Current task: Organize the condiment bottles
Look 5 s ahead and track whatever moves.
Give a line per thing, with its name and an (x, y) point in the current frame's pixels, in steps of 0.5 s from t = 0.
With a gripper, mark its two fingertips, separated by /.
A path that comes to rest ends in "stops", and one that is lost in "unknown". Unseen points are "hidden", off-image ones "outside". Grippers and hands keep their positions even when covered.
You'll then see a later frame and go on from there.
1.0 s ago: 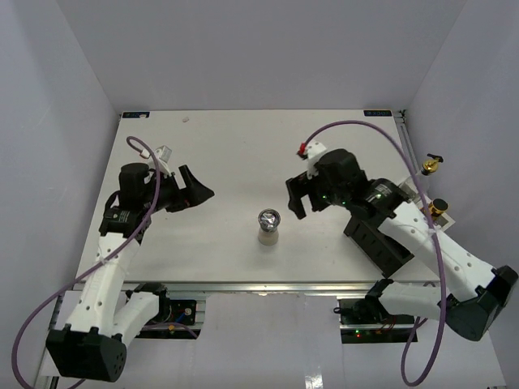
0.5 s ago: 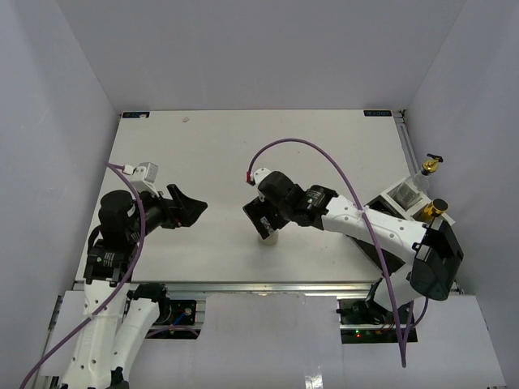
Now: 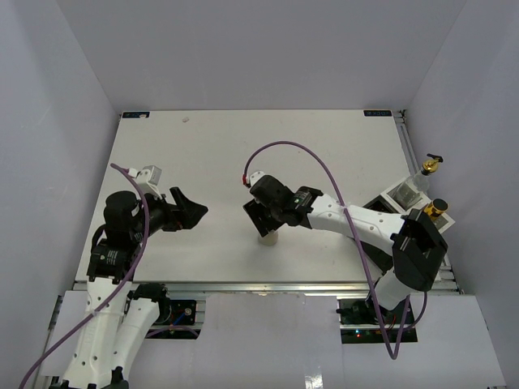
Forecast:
shaker jar with silver lid: (268, 227) (304, 222) (384, 219) (404, 215) (409, 220) (413, 224) (412, 227) (411, 229) (407, 234) (405, 237) (403, 239)
robot's left gripper: (185, 207)/(206, 207) (190, 193)/(210, 191) (197, 208)/(216, 204) (196, 207)/(215, 203) (196, 207)/(214, 203) (195, 207)/(214, 203) (195, 208)/(214, 204) stops
robot's right gripper: (259, 228)/(275, 216) (295, 211)/(316, 202) (376, 207)/(403, 210) (400, 199)/(427, 208) (403, 204)/(428, 214) (407, 210)/(431, 221) (406, 213)/(429, 225) (405, 216)/(428, 229) (401, 219)/(424, 231) (396, 224)/(418, 237) (391, 228)/(413, 240)

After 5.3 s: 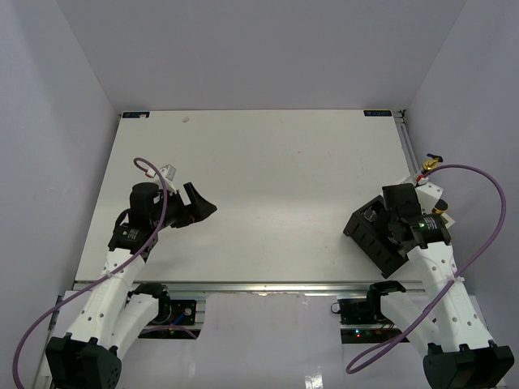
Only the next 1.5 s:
robot's left gripper: (196, 212)/(215, 207) (198, 201)/(217, 195) (198, 174)/(219, 173) (208, 178)/(229, 179)
robot's right gripper: (387, 224)/(412, 238) (385, 190)/(416, 204) (342, 185)/(369, 186) (296, 185)/(323, 178)

